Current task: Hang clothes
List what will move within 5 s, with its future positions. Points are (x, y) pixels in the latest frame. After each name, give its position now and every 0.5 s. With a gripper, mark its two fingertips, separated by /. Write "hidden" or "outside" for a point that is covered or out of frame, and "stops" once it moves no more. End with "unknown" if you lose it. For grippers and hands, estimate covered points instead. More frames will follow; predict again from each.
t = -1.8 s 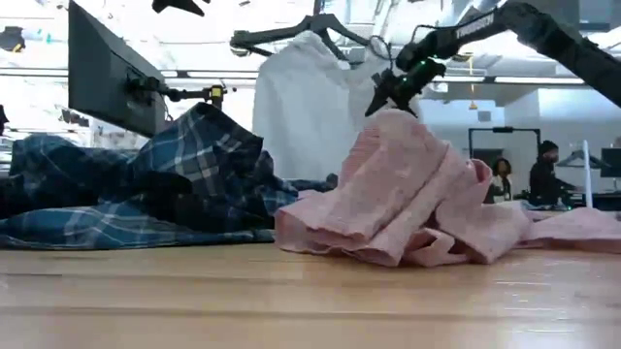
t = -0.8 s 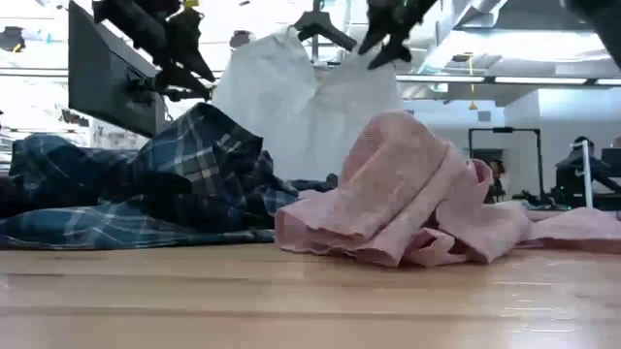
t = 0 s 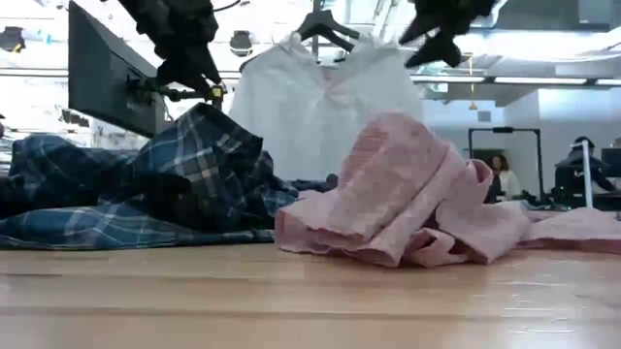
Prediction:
white shirt: (325, 120) (310, 118) stops
robot's left gripper: (213, 94)/(219, 83) (212, 127)/(220, 117) (206, 132)/(212, 124) (206, 132)/(211, 124) (216, 119)/(222, 110) (225, 103)/(231, 94) (226, 102)/(232, 92) (221, 104)/(227, 93) (223, 103)/(229, 92) (223, 103)/(230, 92) (229, 99)/(236, 88)
robot's right gripper: (401, 45)/(405, 66) (431, 129)/(439, 140) (465, 192)/(474, 194) (486, 228)/(492, 227) (473, 191)/(473, 191) (472, 160)/(472, 160) (469, 182)/(481, 185) (466, 228)/(476, 227) (476, 228)/(478, 227) (463, 194)/(464, 194) (449, 162)/(450, 162)

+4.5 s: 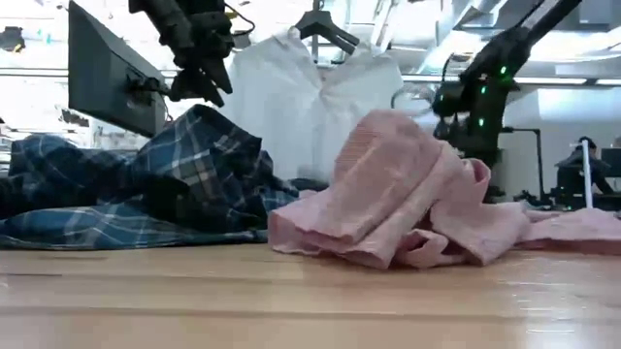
robot's left gripper: (223, 103)/(230, 92) (229, 99)/(236, 88) (226, 98)/(233, 86) (228, 97)/(235, 84) (230, 96)/(236, 84) (230, 96)/(236, 84) (240, 91)/(246, 78) (288, 106)/(295, 89) (321, 167)/(329, 150) (308, 221)/(317, 207) (297, 230)/(305, 217)
robot's right gripper: (463, 194)/(464, 194) (449, 162)/(450, 162) (477, 183)/(482, 191) (484, 215)/(485, 219) (472, 226)/(471, 227) (469, 208)/(469, 209) (432, 151)/(432, 151) (436, 158)/(440, 161) (462, 213)/(475, 219) (462, 210)/(473, 215) (467, 198)/(479, 207)

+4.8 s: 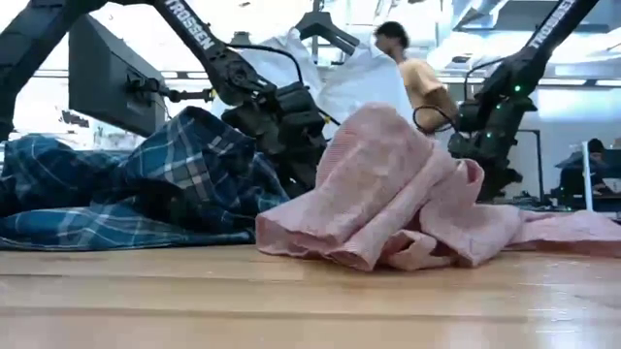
blue plaid shirt: (149, 190) (149, 190) (149, 190) (149, 190) (148, 190) (148, 190) (148, 190) (148, 190) (150, 189) (166, 182) (176, 175)
dark gray hanger: (451, 211) (448, 206) (445, 193) (443, 168) (427, 124) (417, 108) (415, 92) (418, 81) (419, 62) (377, 54) (322, 71)
robot's left gripper: (298, 229)/(306, 216) (296, 231)/(304, 218) (295, 231)/(302, 219) (296, 180)/(303, 168) (242, 102)/(249, 94) (197, 159)/(204, 158) (192, 213)/(196, 213) (194, 220)/(195, 221) (223, 155)/(223, 155) (234, 98)/(234, 98) (239, 79)/(239, 79)
robot's right gripper: (464, 200)/(476, 205) (466, 199)/(478, 210) (467, 196)/(474, 208) (469, 181)/(471, 185) (446, 108)/(447, 110) (439, 88)/(440, 90) (447, 70)/(448, 73) (448, 68)/(449, 70) (456, 47)/(456, 49) (412, 39)/(413, 41) (350, 72)/(351, 74)

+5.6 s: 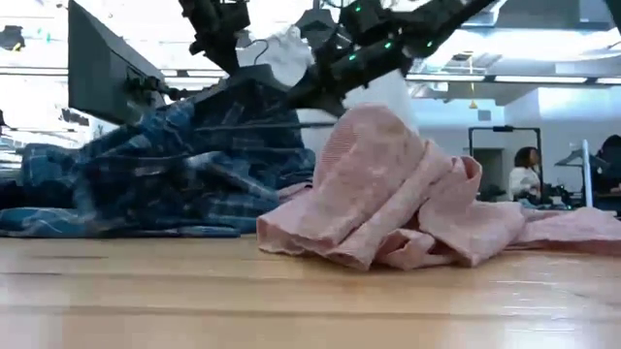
blue plaid shirt: (173, 172) (170, 172) (163, 179) (163, 180) (163, 180) (163, 179) (164, 175) (163, 175) (164, 175) (164, 169) (163, 163)
dark gray hanger: (255, 101) (233, 136) (233, 136) (232, 136) (231, 136) (231, 136) (231, 136) (231, 136) (230, 133) (227, 126) (223, 116)
robot's left gripper: (242, 77)/(242, 77) (241, 78)/(242, 77) (223, 68)/(226, 67) (173, 86)/(174, 86) (162, 130)/(159, 131) (194, 133)/(190, 131) (212, 96)/(209, 94) (185, 100)/(184, 100) (182, 126)/(179, 124) (205, 115)/(203, 109) (226, 103)/(223, 97)
robot's right gripper: (283, 101)/(284, 103) (254, 137)/(255, 139) (259, 138)/(261, 140) (259, 138)/(261, 140) (259, 137)/(260, 139) (258, 137)/(260, 139) (257, 137)/(258, 139) (259, 139)/(260, 141) (257, 137)/(259, 139) (252, 128)/(253, 130) (248, 121)/(248, 123)

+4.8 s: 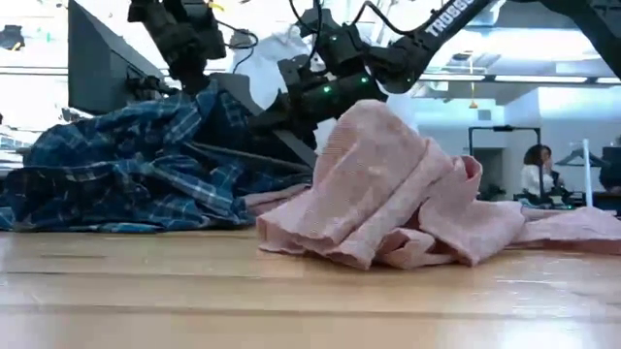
blue plaid shirt: (163, 165) (164, 160) (164, 155) (165, 150) (163, 137) (163, 133) (162, 134) (160, 135) (162, 135) (167, 136) (173, 136)
dark gray hanger: (223, 120) (224, 109) (224, 98) (225, 87) (222, 50) (221, 41) (221, 47) (221, 51) (221, 51) (221, 56) (221, 61)
robot's left gripper: (217, 109)/(214, 102) (230, 95)/(229, 93) (229, 78)/(229, 76) (225, 68)/(225, 66) (220, 22)/(220, 20) (222, 24)/(222, 22) (219, 28)/(220, 26) (226, 36)/(226, 35) (226, 34)/(226, 32) (224, 33)/(224, 31) (222, 41)/(222, 39)
robot's right gripper: (249, 121)/(250, 123) (248, 123)/(249, 125) (283, 87)/(284, 90) (314, 65)/(319, 80) (350, 123)/(358, 135) (297, 113)/(309, 131) (304, 97)/(316, 116) (301, 106)/(314, 127) (286, 123)/(295, 136) (320, 138)/(320, 138) (336, 123)/(336, 123)

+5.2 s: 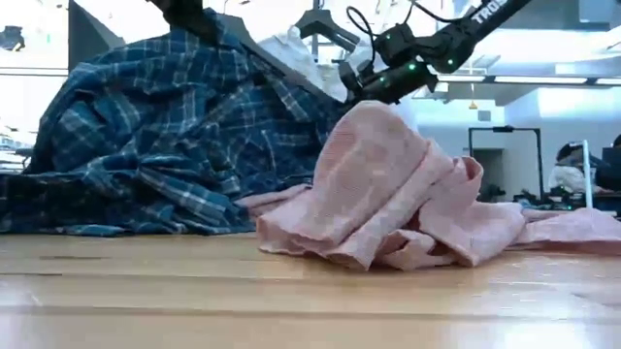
blue plaid shirt: (175, 137) (179, 136) (191, 132) (193, 125) (190, 120) (195, 117) (206, 118) (234, 122) (260, 125) stops
dark gray hanger: (221, 63) (220, 73) (229, 65) (240, 42) (245, 29) (253, 20) (260, 21) (277, 24) (296, 24) stops
robot's left gripper: (218, 46)/(218, 45) (211, 62)/(211, 61) (226, 51)/(227, 49) (224, 21)/(225, 19) (228, 9)/(228, 7) outside (246, 9)/(245, 4) (230, 12)/(229, 5) (207, 4)/outside (217, 33)/(219, 26) (234, 45)/(235, 33)
robot's right gripper: (335, 123)/(335, 123) (330, 53)/(330, 53) (309, 42)/(309, 42) (331, 5)/(336, 19) (343, 17)/(345, 30) (315, 20)/(314, 34) (303, 23)/(302, 30) (322, 30)/(322, 32) (339, 26)/(339, 27) stops

